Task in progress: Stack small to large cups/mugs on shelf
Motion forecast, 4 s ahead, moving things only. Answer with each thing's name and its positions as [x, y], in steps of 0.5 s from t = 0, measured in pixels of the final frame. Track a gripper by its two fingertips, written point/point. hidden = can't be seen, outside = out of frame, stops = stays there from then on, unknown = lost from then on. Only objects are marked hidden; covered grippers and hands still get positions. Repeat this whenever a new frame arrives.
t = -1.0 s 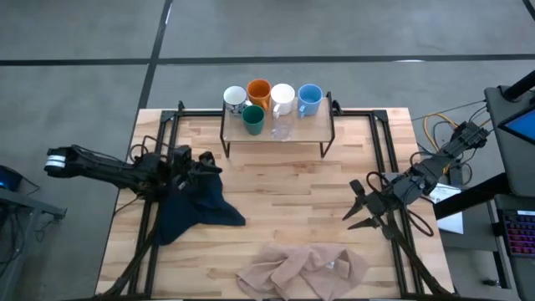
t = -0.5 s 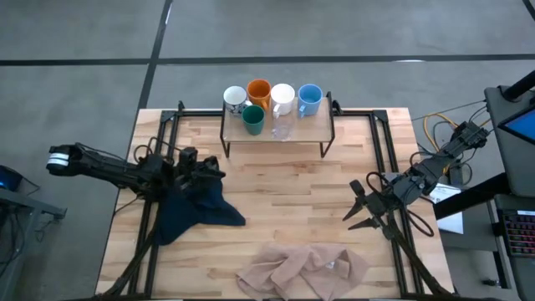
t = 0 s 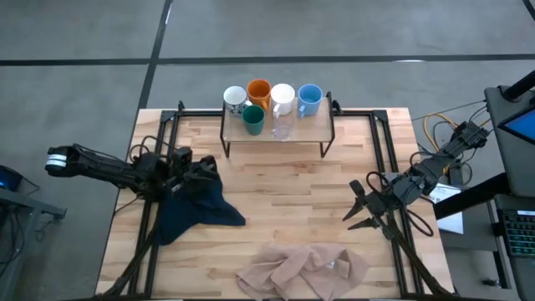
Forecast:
robot's left gripper: [212, 174]/[207, 178] [207, 182]/[201, 186] [201, 182]/[194, 185] [203, 168]/[197, 172] [191, 174]/[188, 182] [160, 146]/[159, 154] [113, 128]/[110, 136] [119, 130]/[118, 138] [140, 152]/[137, 161]
robot's right gripper: [348, 228]/[344, 221] [348, 228]/[344, 221] [357, 223]/[351, 216] [356, 221]/[349, 212] [323, 230]/[320, 221] [317, 218]/[317, 212] [316, 228]/[315, 222] [317, 228]/[316, 222] [317, 223]/[316, 217]

